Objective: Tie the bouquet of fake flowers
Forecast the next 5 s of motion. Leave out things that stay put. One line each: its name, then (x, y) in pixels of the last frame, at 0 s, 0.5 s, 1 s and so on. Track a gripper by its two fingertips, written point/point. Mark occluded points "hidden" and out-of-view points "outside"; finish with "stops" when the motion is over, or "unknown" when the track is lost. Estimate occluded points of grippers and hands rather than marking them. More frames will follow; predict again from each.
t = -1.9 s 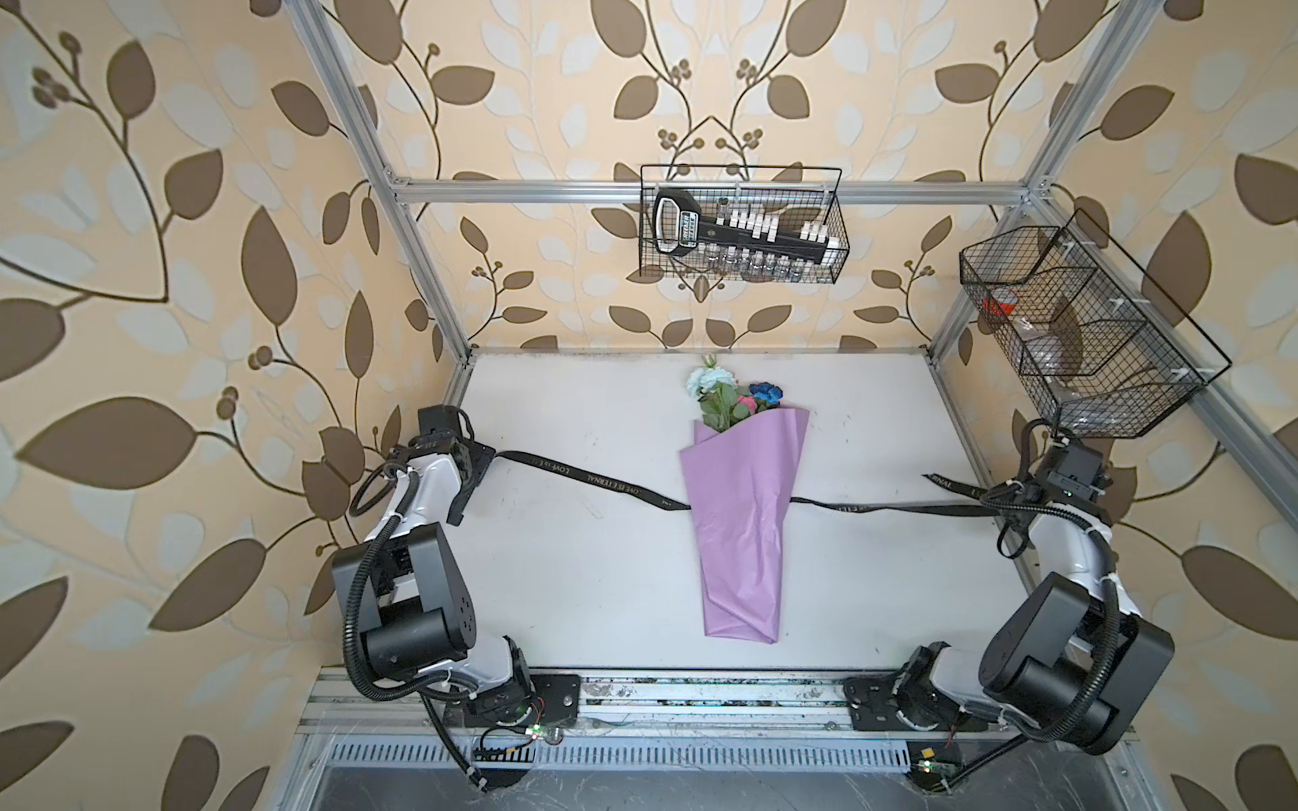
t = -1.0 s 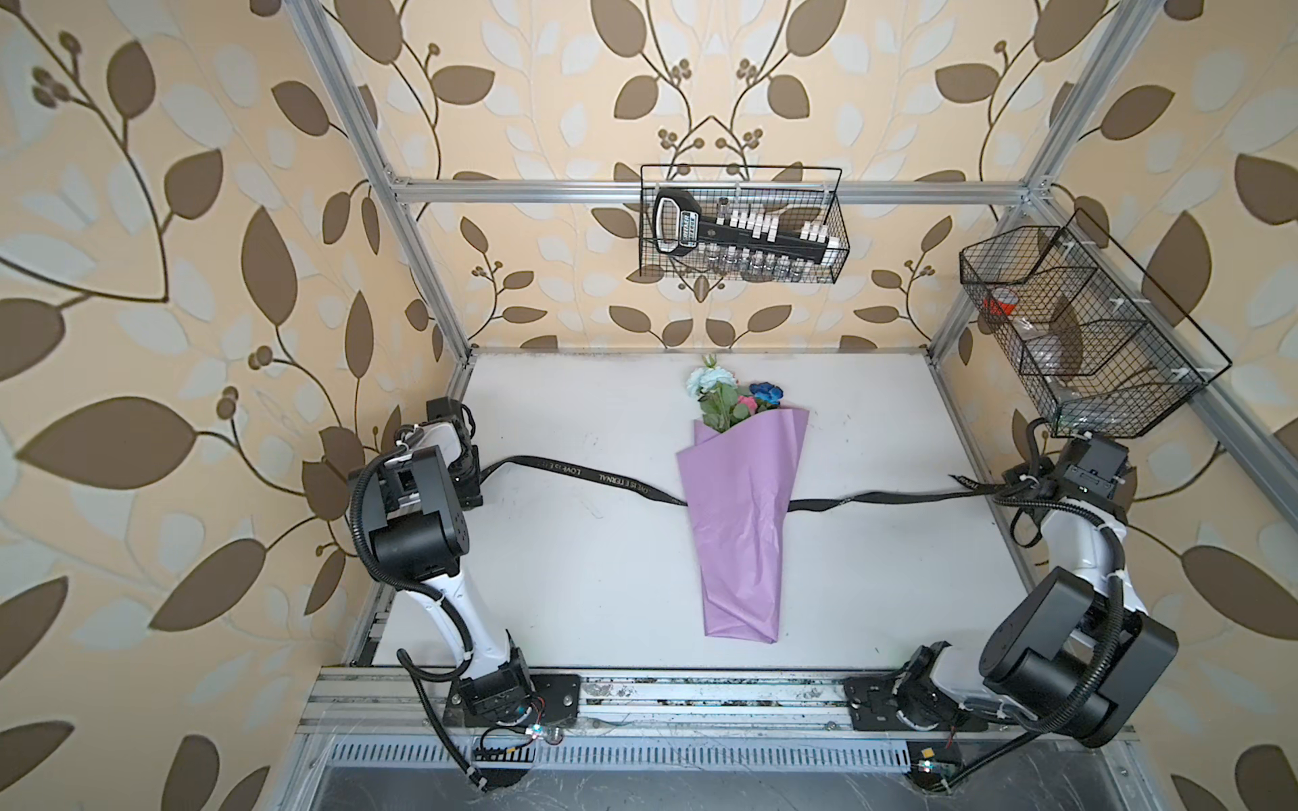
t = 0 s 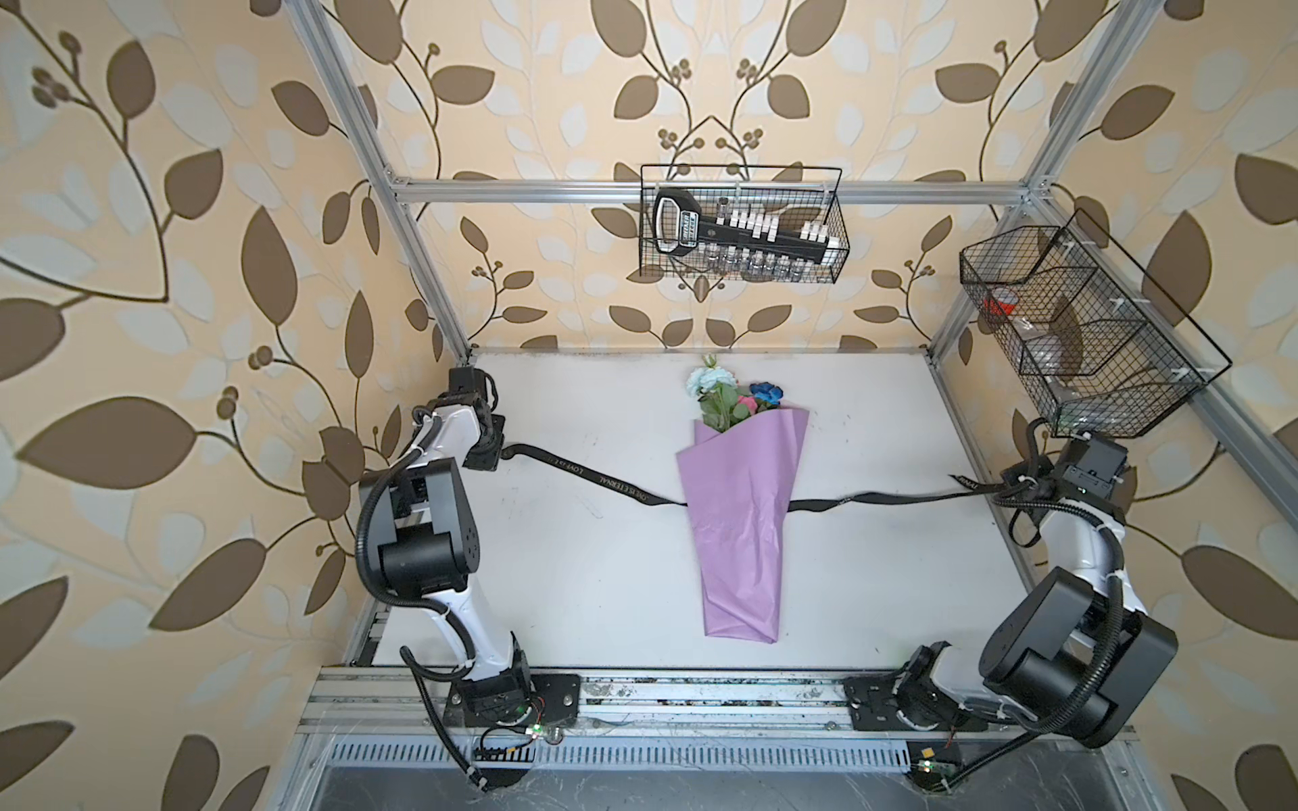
black printed ribbon: (750, 495) (740, 497) (734, 476) (702, 448) (676, 483) (666, 504) stops
robot's left gripper: (490, 448)/(490, 448) (545, 414)/(545, 414) (614, 421)/(614, 421) (639, 421)/(639, 421) (665, 426)/(666, 426) (672, 424)/(672, 424) (667, 402)/(667, 402) (665, 377)/(665, 377) stops
robot's right gripper: (1023, 482)/(1024, 484) (937, 450)/(938, 451) (803, 389)/(804, 389) (686, 383)/(687, 383) (605, 449)/(606, 448) (623, 480)/(638, 478) (718, 455)/(741, 454) (646, 558)/(666, 544) (606, 582)/(628, 562) (607, 558)/(630, 543) (611, 537)/(622, 531)

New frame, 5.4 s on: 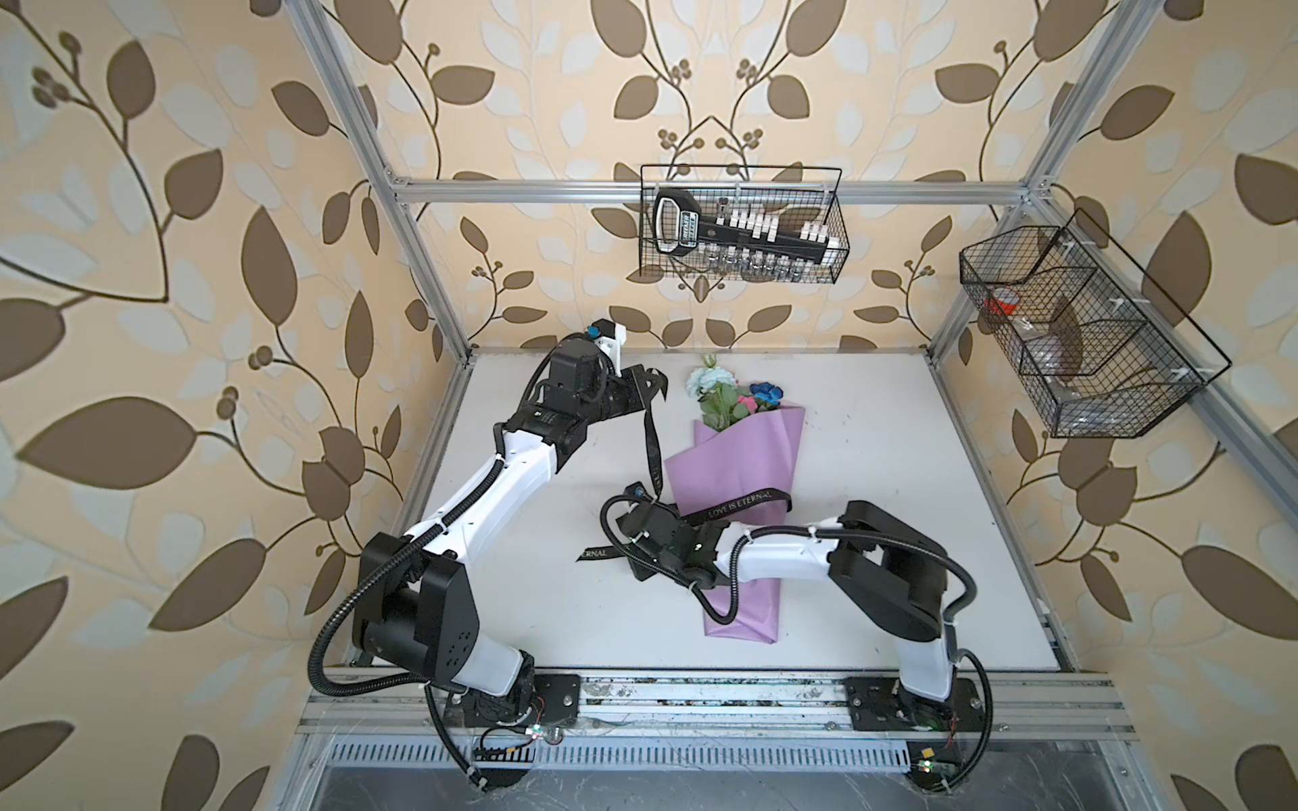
robot's left gripper: (658, 376)/(658, 376) (618, 377)/(618, 377) (600, 445)/(600, 445) (602, 443)/(602, 443) (598, 409)/(598, 409) (598, 398)/(598, 398) stops
robot's right gripper: (636, 543)/(637, 543) (710, 529)/(711, 529) (761, 509)/(762, 509) (757, 506)/(758, 505) (752, 493)/(754, 493) (760, 542)/(761, 542) (774, 552)/(775, 552) (751, 510)/(752, 510) (763, 544)/(764, 544) (736, 533)/(737, 533) (727, 520)/(728, 521)

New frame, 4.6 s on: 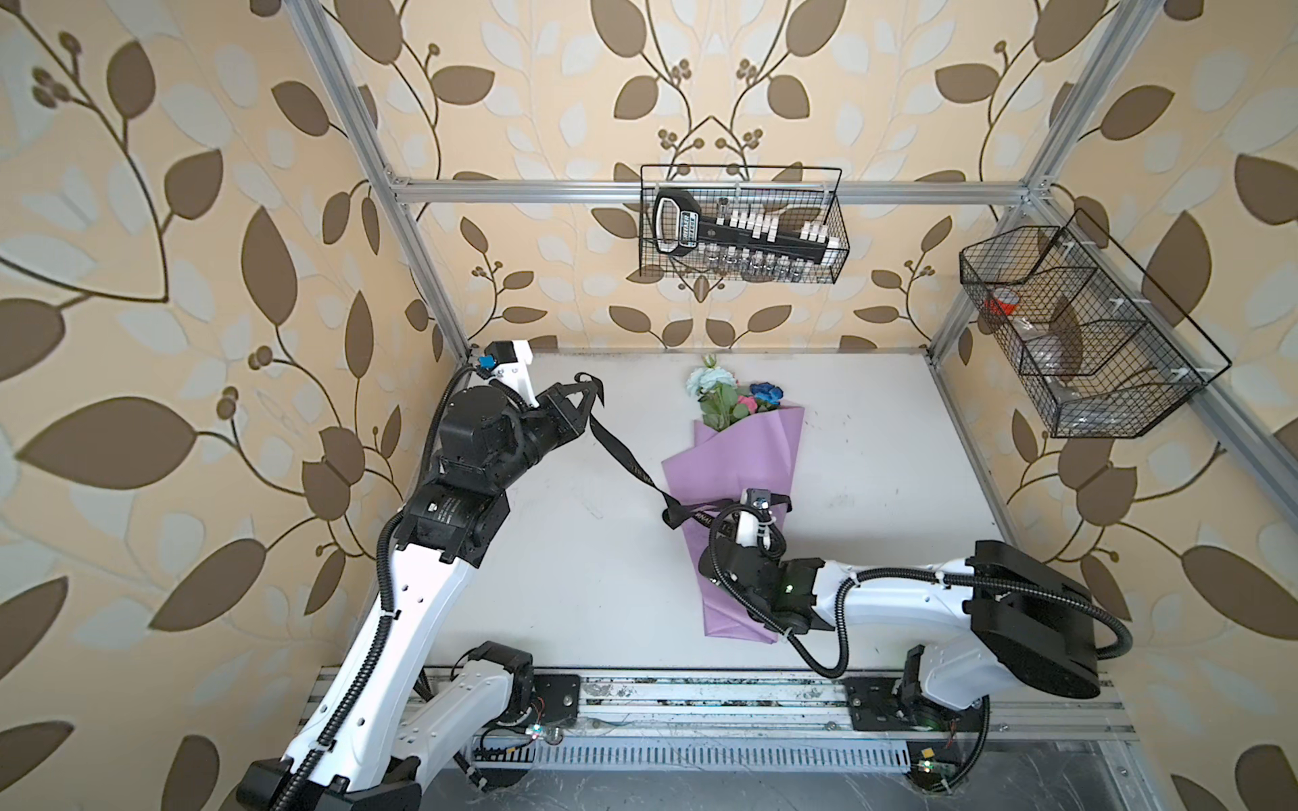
robot's left gripper: (592, 385)/(592, 385) (594, 391)/(594, 391) (596, 424)/(596, 424) (602, 461)/(602, 461) (605, 489)/(605, 489) (609, 510)/(609, 510) stops
robot's right gripper: (734, 526)/(735, 526) (719, 519)/(720, 519) (693, 521)/(714, 520) (691, 542)/(724, 536) (668, 526)/(693, 515) (670, 493)/(683, 486) (680, 508)/(691, 500) (675, 510)/(685, 503) (672, 514)/(679, 508) stops

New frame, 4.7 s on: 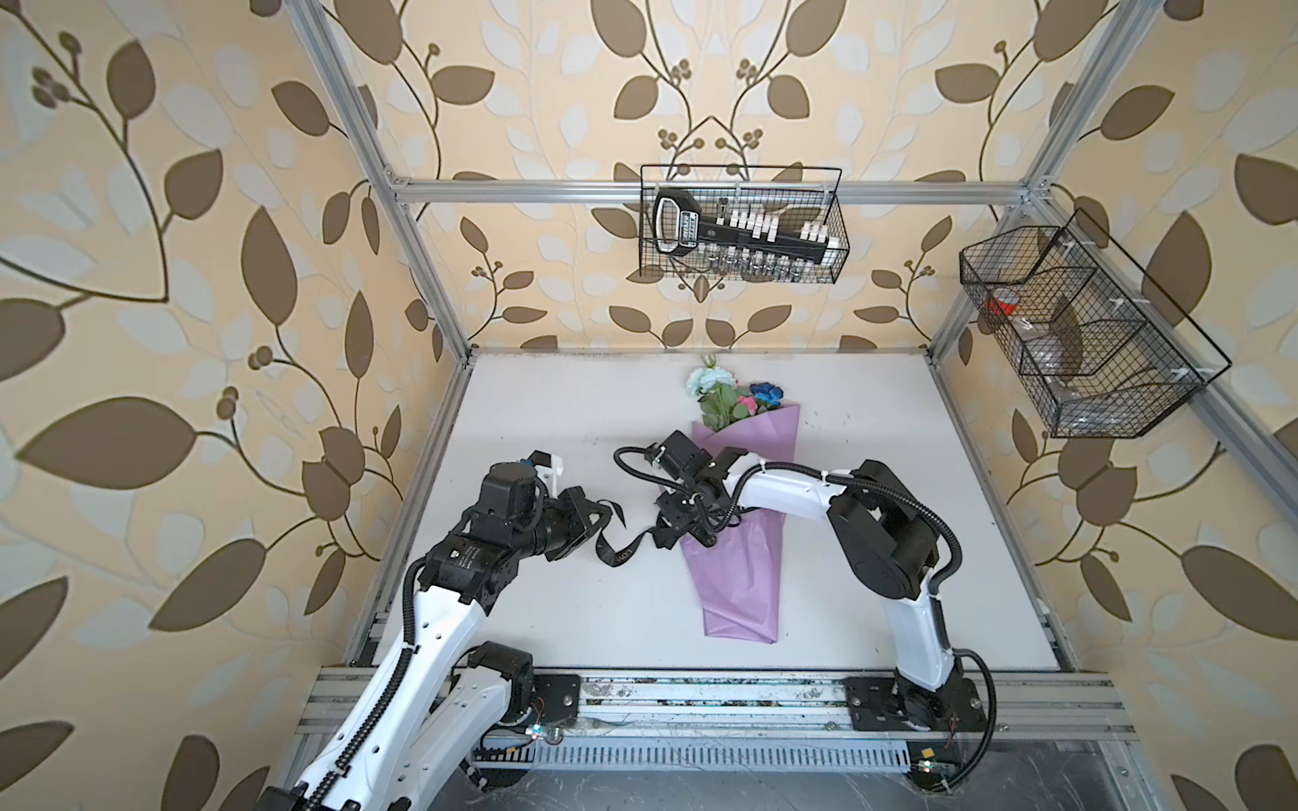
black printed ribbon: (675, 525) (675, 525) (675, 525) (675, 522) (678, 516) (694, 501) (720, 491) (740, 497) (738, 487) (746, 499) (745, 512)
robot's left gripper: (611, 510)/(611, 510) (611, 511)/(611, 511) (611, 511)/(611, 511) (611, 511)/(611, 511) (611, 510)/(611, 510) (612, 494)/(612, 494) (604, 463)/(604, 463) (584, 466)/(584, 466) (563, 476)/(563, 476) (569, 499)/(569, 499) (544, 517)/(544, 517)
robot's right gripper: (667, 513)/(678, 505) (664, 511)/(678, 501) (664, 514)/(672, 508) (665, 503)/(668, 501) (670, 471)/(671, 470) (739, 373)/(740, 372) (816, 395)/(817, 395) (898, 425)/(900, 426) (928, 438)/(930, 439) (963, 465)/(965, 466) (970, 494)/(971, 495)

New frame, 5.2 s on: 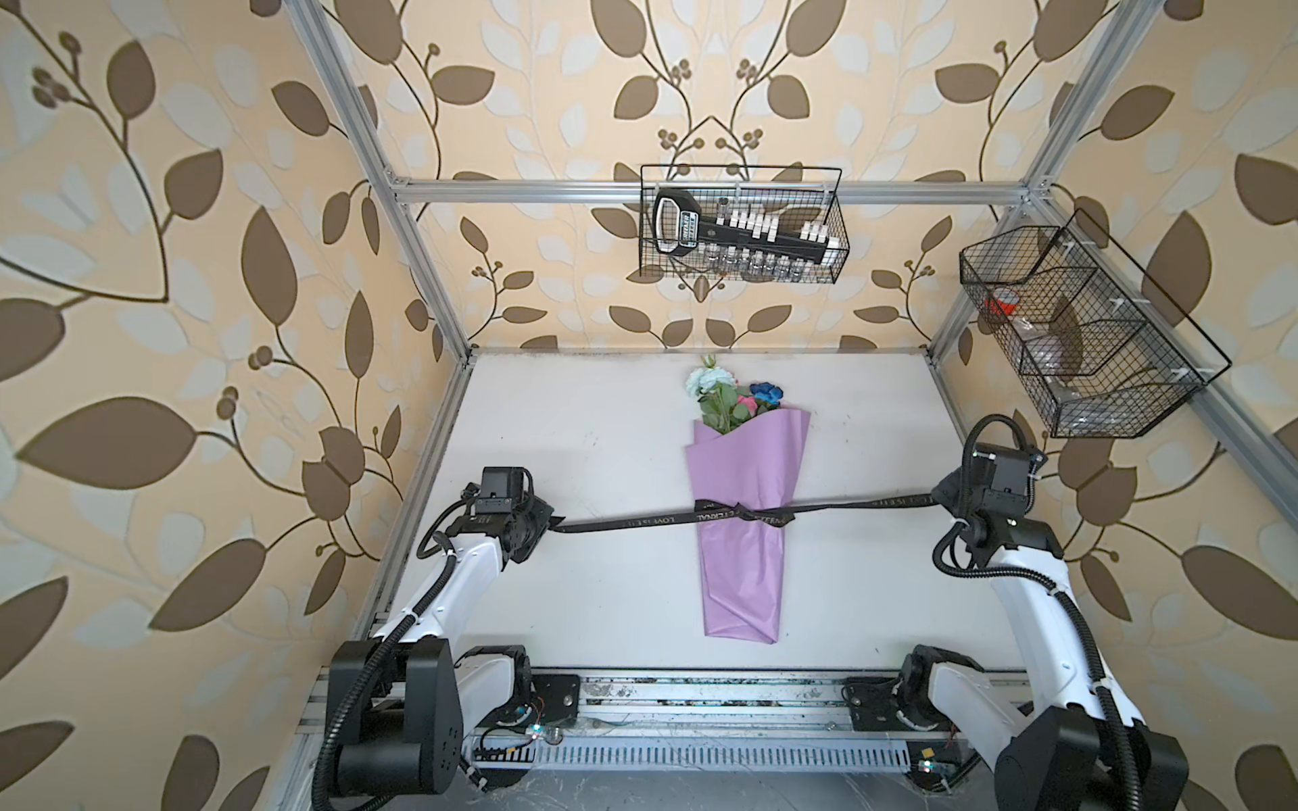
purple-wrapped flower bouquet: (742, 497) (745, 499) (747, 502) (750, 506) (754, 509) (759, 514) stops
black printed ribbon: (744, 513) (747, 515) (749, 518) (752, 523) (754, 528) (756, 535) (756, 542) (746, 543) (740, 542) stops
robot's left gripper: (538, 519)/(538, 519) (498, 533)/(498, 533) (475, 541)/(475, 540) (449, 541)/(449, 541) (431, 547)/(431, 547) (411, 562)/(411, 562) (411, 561)/(411, 561) (490, 464)/(490, 464) (541, 438)/(542, 438) (527, 466)/(563, 434) (602, 547)/(640, 528)
robot's right gripper: (964, 491)/(965, 492) (962, 480)/(963, 481) (996, 494)/(997, 496) (1015, 509)/(1016, 510) (1045, 503)/(1046, 505) (1054, 513)/(1055, 514) (1050, 509)/(1050, 511) (997, 466)/(998, 467) (944, 422)/(945, 422) (945, 430)/(983, 455) (887, 476)/(922, 494)

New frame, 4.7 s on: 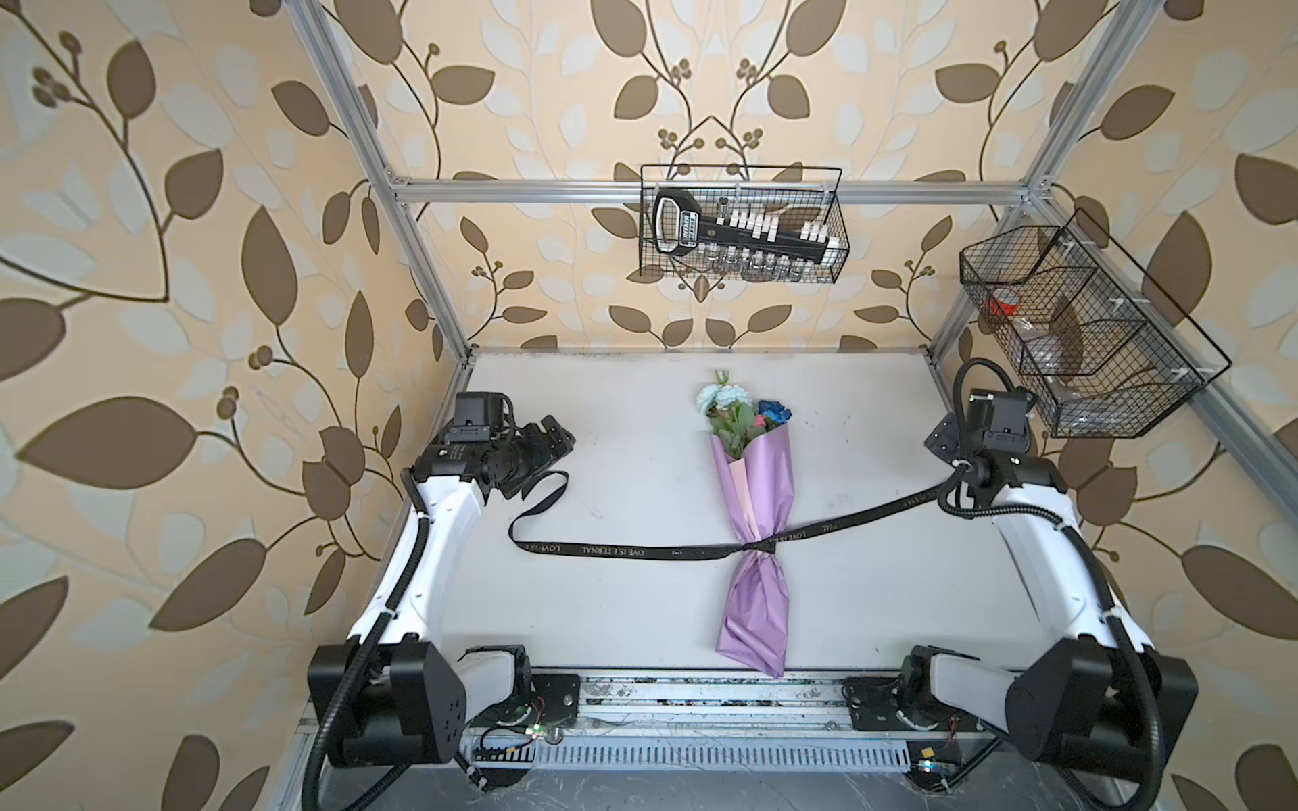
robot's left gripper: (535, 467)/(574, 439) (606, 568)/(645, 545) (629, 566)/(668, 540) (673, 555)/(708, 531) (701, 555)/(730, 538) (696, 549)/(725, 534) (700, 542)/(724, 529) (697, 535)/(697, 535) (681, 536)/(681, 536) (683, 524)/(696, 521) (663, 479)/(694, 492)
robot's right gripper: (944, 433)/(987, 461) (823, 490)/(855, 496) (798, 518)/(835, 533) (797, 522)/(823, 549) (793, 521)/(808, 539) (792, 521)/(808, 541) (789, 528)/(799, 542) (806, 531)/(807, 532) (822, 527)/(823, 528) (810, 488)/(816, 491) (817, 467)/(827, 471)

